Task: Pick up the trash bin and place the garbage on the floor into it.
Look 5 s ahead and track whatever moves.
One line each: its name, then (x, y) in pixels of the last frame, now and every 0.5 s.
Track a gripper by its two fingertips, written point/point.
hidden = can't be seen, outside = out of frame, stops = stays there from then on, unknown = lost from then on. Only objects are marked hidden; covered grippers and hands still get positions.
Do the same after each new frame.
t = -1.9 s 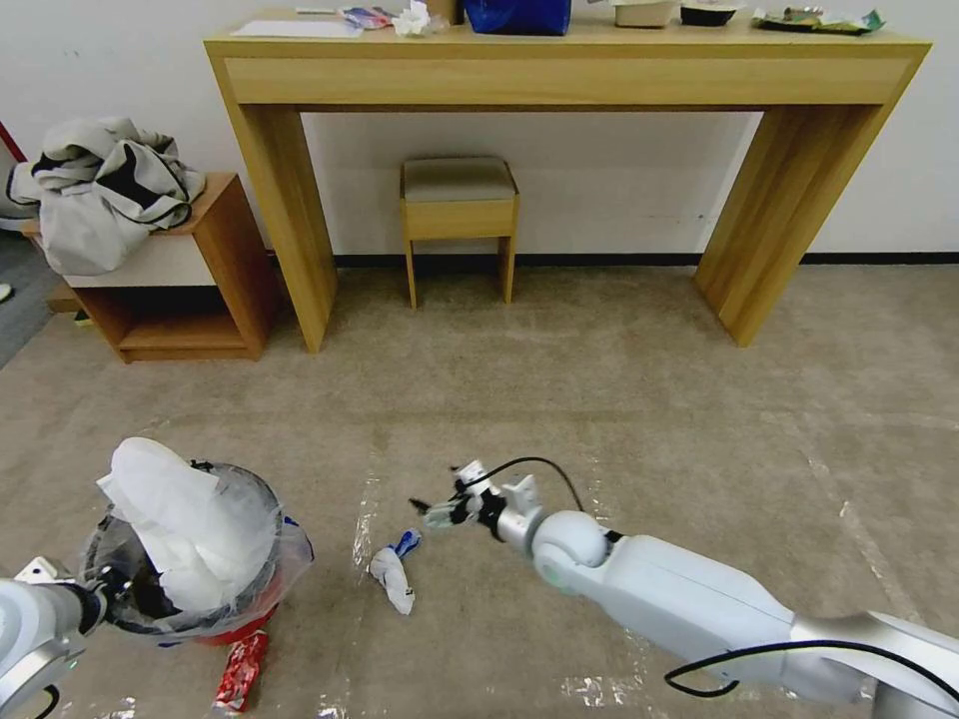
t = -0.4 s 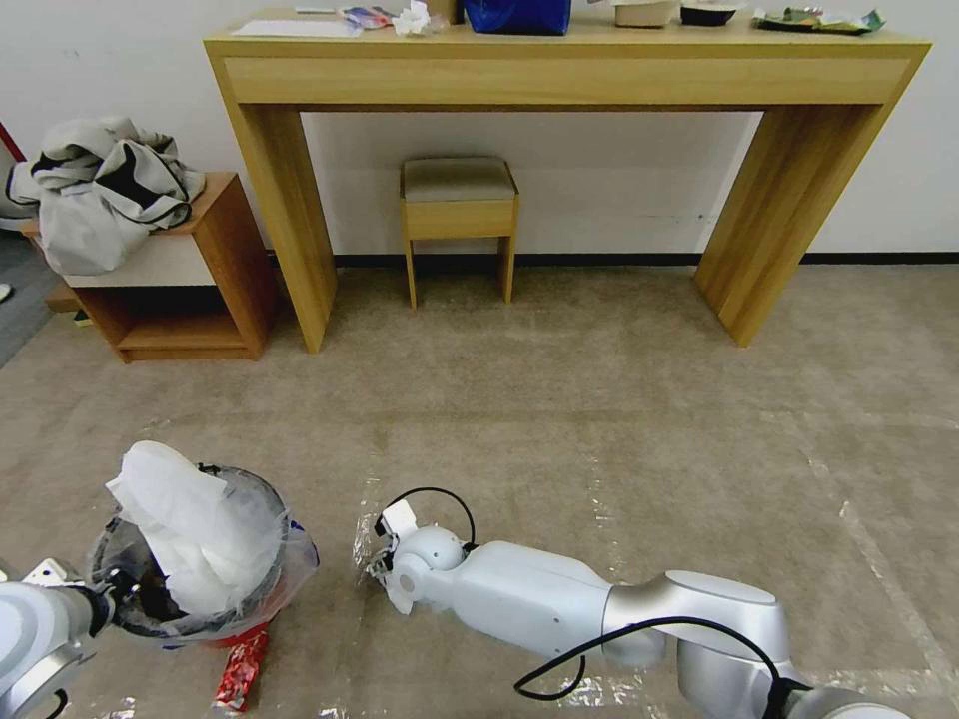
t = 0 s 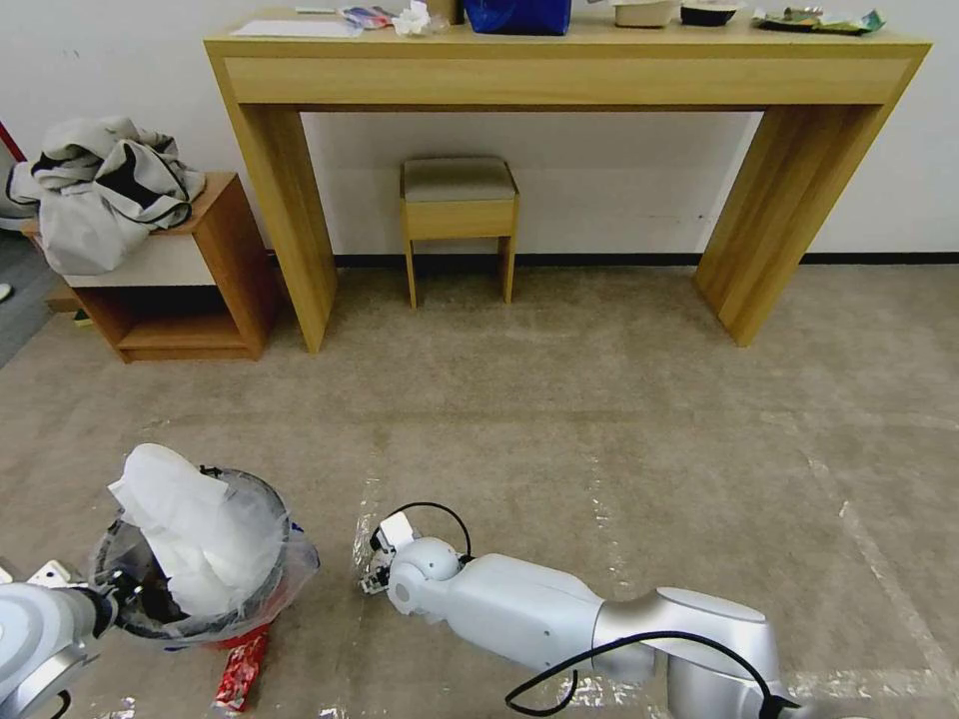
red trash bin with plastic liner: (201, 560) (201, 559) (201, 559) (202, 556) (202, 553) (204, 553) (207, 552) (215, 551) (230, 545) stops
crumpled white and blue wrapper: (394, 571) (394, 571) (394, 571) (396, 571) (398, 570) (396, 548) (379, 457) (349, 301) (263, 281) (197, 382) (205, 458)
robot's left gripper: (134, 599)/(135, 599) (134, 597)/(134, 597) (135, 597)/(136, 596) (136, 595)/(136, 595) (134, 591)/(134, 591) (136, 590)/(136, 590) (138, 590)/(138, 590) (143, 592)/(144, 592) (169, 582)/(170, 582) stops
robot's right gripper: (416, 545)/(369, 572) (424, 544)/(378, 568) (420, 548)/(375, 573) (425, 554)/(384, 576) (422, 563)/(398, 576) (403, 564)/(401, 565) (388, 478)/(388, 479) (372, 274)/(372, 274) (272, 266)/(272, 266) (194, 404)/(194, 404) (221, 485)/(221, 486)

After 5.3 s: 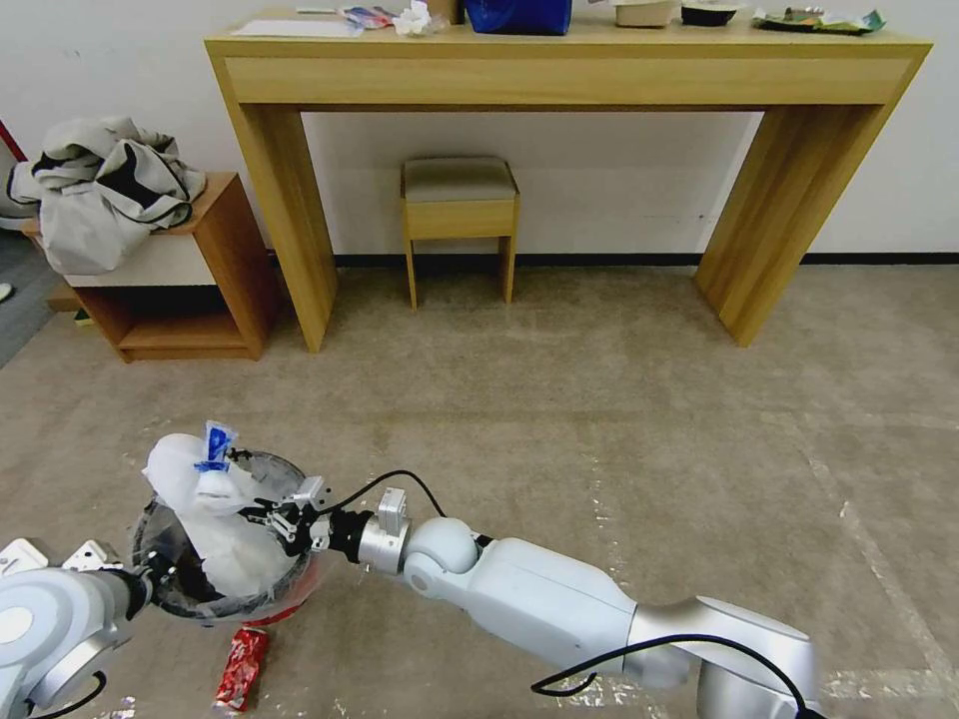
crumpled white and blue wrapper: (223, 487) (228, 494) (227, 500) (226, 506) (228, 508) (231, 509) (235, 509) (236, 492) (238, 483) (244, 491) (252, 500)
robot's right gripper: (238, 504)/(238, 504) (243, 512)/(243, 512) (251, 505)/(230, 531) (257, 481)/(212, 536) (254, 459)/(207, 515) (259, 460)/(213, 516) (264, 484)/(222, 543) (253, 440)/(215, 502) (252, 430)/(214, 492) (254, 446)/(220, 512) (263, 455)/(232, 521)

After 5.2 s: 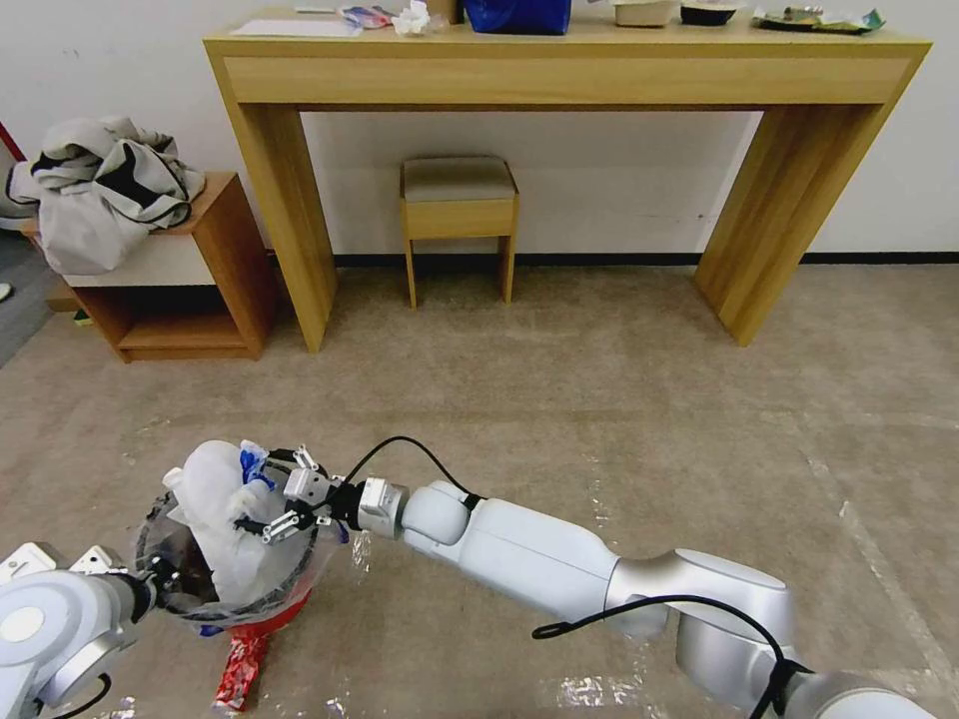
crumpled white and blue wrapper: (255, 503) (248, 509) (242, 515) (239, 517) (229, 517) (237, 515) (255, 513) (248, 520) (213, 531) (192, 518) (190, 509)
robot's right gripper: (264, 454)/(235, 520) (261, 429)/(239, 497) (234, 451)/(221, 523) (232, 451)/(214, 525) (221, 442)/(202, 518) (234, 448)/(215, 522) (248, 453)/(244, 524) (234, 463)/(238, 535) (214, 461)/(203, 537) (238, 422)/(207, 489) (204, 418)/(195, 492)

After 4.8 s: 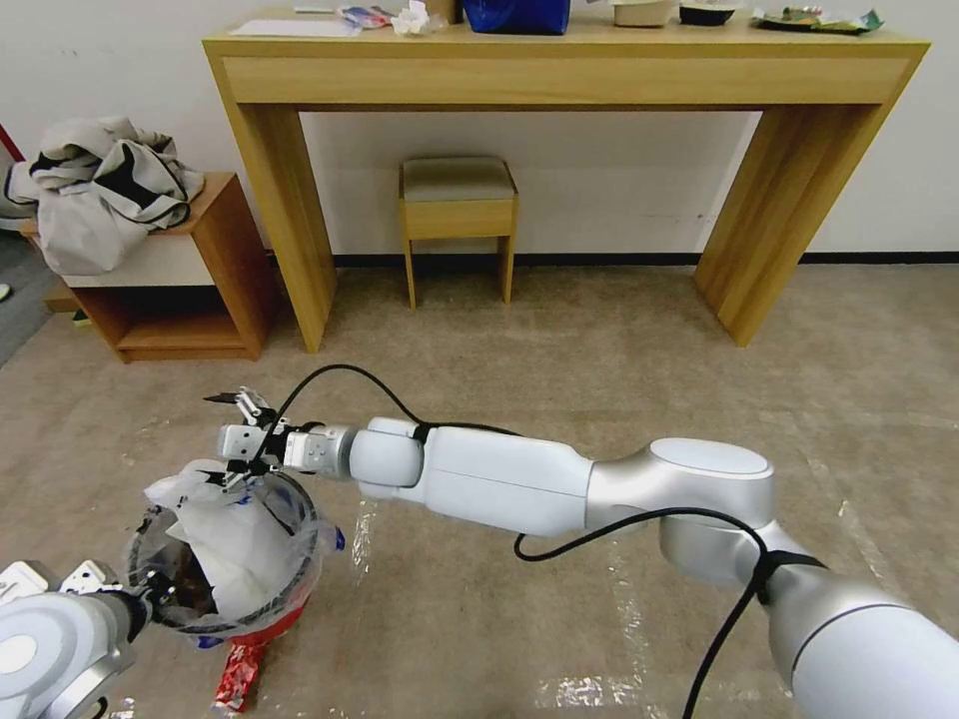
crumpled white and blue wrapper: (192, 488) (202, 518) (222, 533) (241, 551) (261, 564) (275, 568) (278, 572) (279, 575) (273, 574) (265, 573) (263, 574)
robot's right gripper: (216, 399)/(199, 471) (178, 423)/(176, 503) (195, 412)/(184, 494) (207, 432)/(220, 515) (221, 451)/(244, 531) (230, 457)/(267, 526) (194, 449)/(236, 514) (158, 427)/(196, 501) (171, 258)/(162, 353) (444, 231)/(387, 263) (499, 332)/(446, 347)

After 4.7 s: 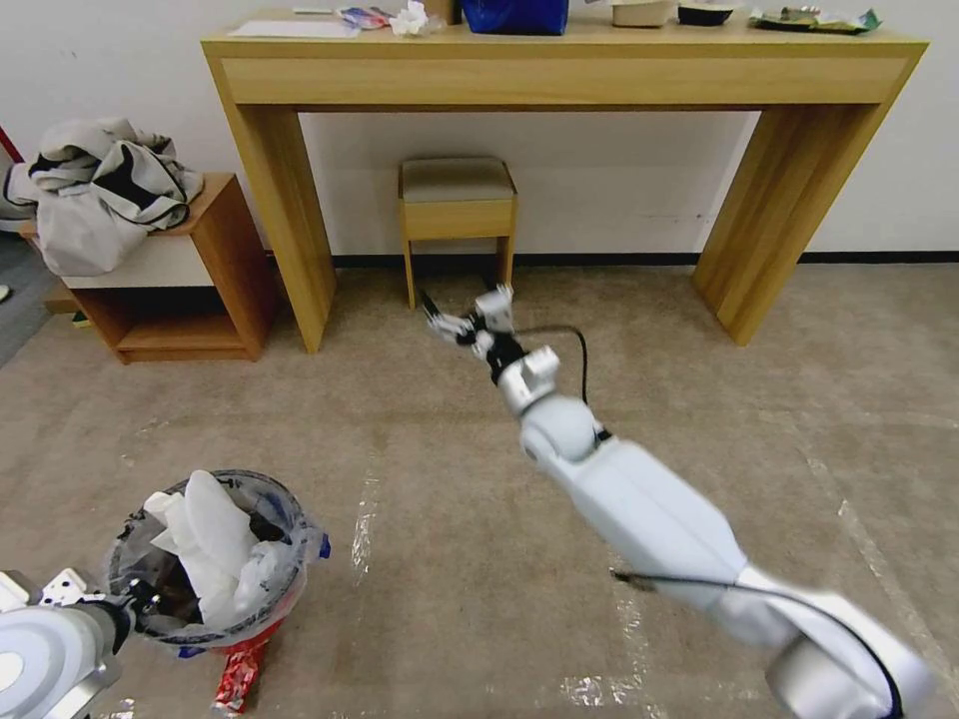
robot's right gripper: (484, 275)/(428, 297) (501, 352)/(449, 366) (501, 358)/(449, 373) (500, 356)/(447, 372) (500, 356)/(448, 372) (501, 355)/(449, 371) (501, 356)/(449, 372) (499, 355)/(448, 372) (508, 350)/(458, 368) (540, 382)/(502, 412) (524, 453)/(525, 505)

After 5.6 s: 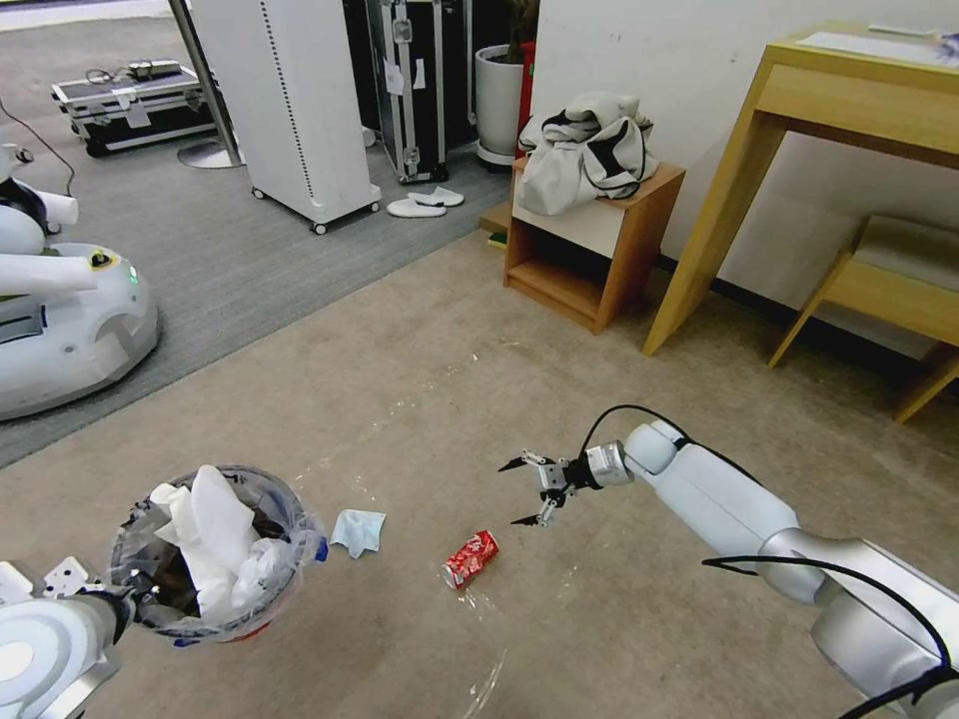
robot's right gripper: (504, 468)/(515, 520) (489, 487)/(504, 540) (486, 504)/(497, 557) (487, 506)/(493, 557) (483, 503)/(482, 553) (476, 516)/(476, 566) (474, 525)/(474, 575) (475, 522)/(475, 572) (481, 521)/(480, 570) stops

